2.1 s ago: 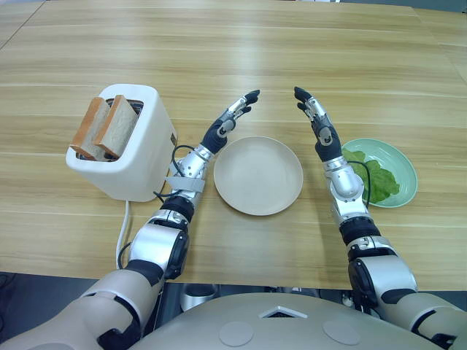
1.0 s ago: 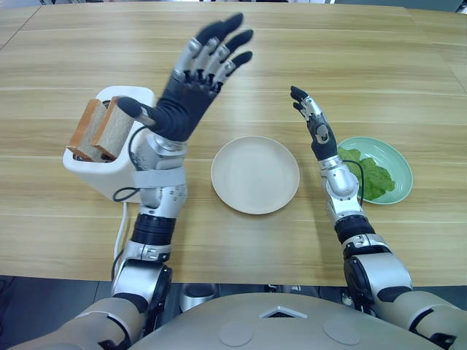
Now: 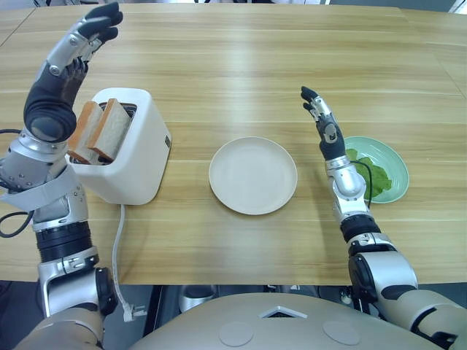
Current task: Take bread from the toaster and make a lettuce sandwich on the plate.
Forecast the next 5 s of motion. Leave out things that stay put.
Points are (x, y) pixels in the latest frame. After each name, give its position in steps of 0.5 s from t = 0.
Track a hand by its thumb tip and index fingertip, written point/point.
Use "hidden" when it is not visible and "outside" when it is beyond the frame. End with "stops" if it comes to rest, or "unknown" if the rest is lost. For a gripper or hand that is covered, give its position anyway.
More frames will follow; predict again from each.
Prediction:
white bread slice: (89, 136) (89, 136) (89, 136) (89, 136) (89, 136) (89, 136) (90, 135) (91, 133) (93, 131) (93, 128) (87, 119)
left robot hand: (45, 125)/(117, 7) (64, 135)/(106, 46) (83, 144)/(94, 86) (83, 151)/(82, 109) (70, 157)/(75, 115) (77, 162)/(76, 127) (81, 157)/(74, 123) (86, 154)/(76, 124) (87, 152)/(78, 126) (84, 148)/(78, 123) (75, 129)/(67, 109)

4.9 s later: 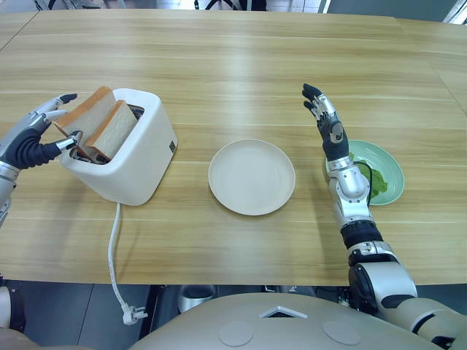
white bread slice: (89, 122) (80, 103) (50, 64) (104, 33) (162, 74) (219, 116) (255, 152) (257, 170) stops
green lettuce leaf: (362, 174) (362, 174) (362, 174) (362, 174) (362, 174) (362, 174) (363, 174) (368, 173) (370, 169) (364, 164) (348, 154)
left robot hand: (79, 135)/(71, 114) (61, 106)/(51, 86) (18, 47)/(13, 35) (61, 4)/(58, 0) (134, 50)/(131, 44) (207, 95)/(203, 89) (252, 134)/(247, 127) (255, 147)/(252, 140) (255, 137)/(256, 132) (253, 132)/(255, 124) (251, 125)/(258, 113)
right robot hand: (336, 130)/(304, 85) (336, 131)/(304, 86) (358, 125)/(333, 80) (367, 128)/(373, 92) (356, 145)/(368, 111) (346, 161)/(362, 131) (341, 171)/(357, 145) (349, 169)/(355, 150) (354, 164)/(353, 150) (350, 155)/(348, 143) (332, 148)/(331, 135)

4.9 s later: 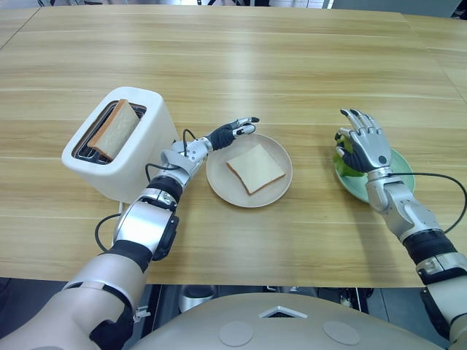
green lettuce leaf: (354, 156) (323, 147) (275, 154) (255, 152) (250, 157) (243, 164) (236, 168) stops
mint green plate: (374, 173) (374, 173) (374, 173) (374, 173) (374, 173) (368, 171) (363, 170) stops
left robot hand: (253, 128)/(258, 120) (241, 110)/(255, 87) (218, 87)/(236, 58) (216, 89)/(233, 61) (194, 93)/(203, 34) (143, 115)/(144, 68) (104, 136)/(99, 98) (111, 142)/(104, 109) (110, 144)/(102, 116) (108, 148)/(100, 117) (107, 152)/(99, 117)
right robot hand: (339, 149)/(337, 136) (307, 147)/(304, 134) (266, 158)/(259, 146) (245, 158)/(238, 146) (234, 172)/(227, 157) (223, 179)/(215, 149) (217, 182)/(209, 139) (230, 176)/(222, 132) (234, 173)/(224, 128) stops

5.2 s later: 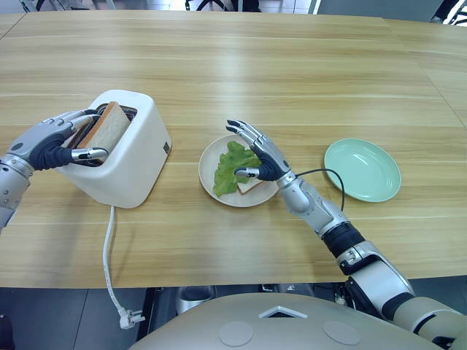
white bread slice: (107, 133) (110, 133) (112, 132) (107, 119) (100, 102) (122, 97) (171, 90) (219, 83) (244, 101) (243, 121) (243, 129)
left robot hand: (107, 153)/(98, 117) (113, 153)/(101, 123) (114, 150)/(102, 128) (101, 125)/(89, 109) (88, 90)/(73, 79) (108, 81)/(94, 76) (154, 71)/(143, 69) (200, 62)/(191, 61) (225, 86)/(219, 87) (224, 112)/(219, 113) (226, 118)/(221, 120)
right robot hand: (236, 172)/(227, 128) (237, 173)/(227, 129) (237, 173)/(228, 129) (238, 173)/(229, 129) (239, 173)/(229, 130) (249, 167)/(243, 125) (273, 152)/(274, 110) (297, 136)/(306, 95) (313, 125)/(327, 85) (292, 138)/(301, 98) (261, 171)/(261, 133)

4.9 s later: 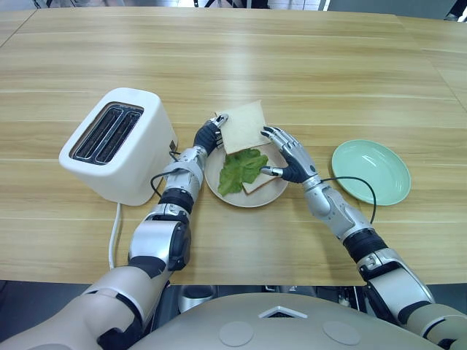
white bread slice: (243, 128) (243, 135) (238, 133) (245, 145) (251, 153) (251, 155) (250, 155) (248, 157) (245, 160) (249, 159) (250, 158)
left robot hand: (226, 117)/(221, 119) (227, 122)/(220, 122) (220, 120)/(213, 120) (228, 132)/(221, 132) (234, 140)/(227, 140) (237, 147)/(229, 143) (240, 155)/(230, 144) (244, 151)/(235, 120) (246, 129)/(243, 80) (239, 134)/(242, 109) (237, 213)/(243, 207)
right robot hand: (262, 170)/(262, 132) (258, 174)/(258, 138) (267, 164)/(270, 125) (284, 153)/(294, 111) (262, 177)/(263, 133) (253, 187)/(250, 146) (248, 192)/(246, 154) (246, 197)/(242, 161) (254, 187)/(251, 160) (278, 154)/(277, 146) (277, 197)/(274, 192)

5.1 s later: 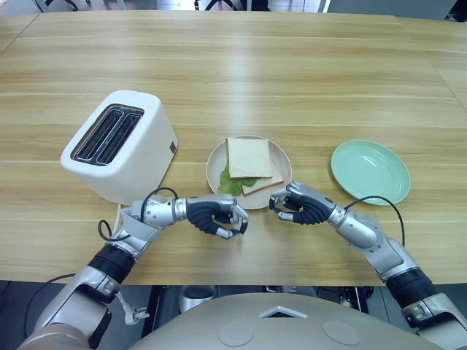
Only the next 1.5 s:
white bread slice: (253, 171) (250, 168) (252, 152) (254, 136)
white bread slice: (250, 158) (247, 156) (251, 141) (255, 126)
green lettuce leaf: (240, 172) (237, 170) (240, 152) (243, 134)
beige plate: (249, 172) (247, 170) (249, 154) (251, 139)
left robot hand: (237, 232)/(243, 230) (244, 235)/(249, 233) (241, 200)/(244, 194) (238, 166)/(238, 156)
right robot hand: (275, 209)/(271, 204) (266, 218)/(263, 212) (262, 191)/(260, 184) (258, 163)/(257, 156)

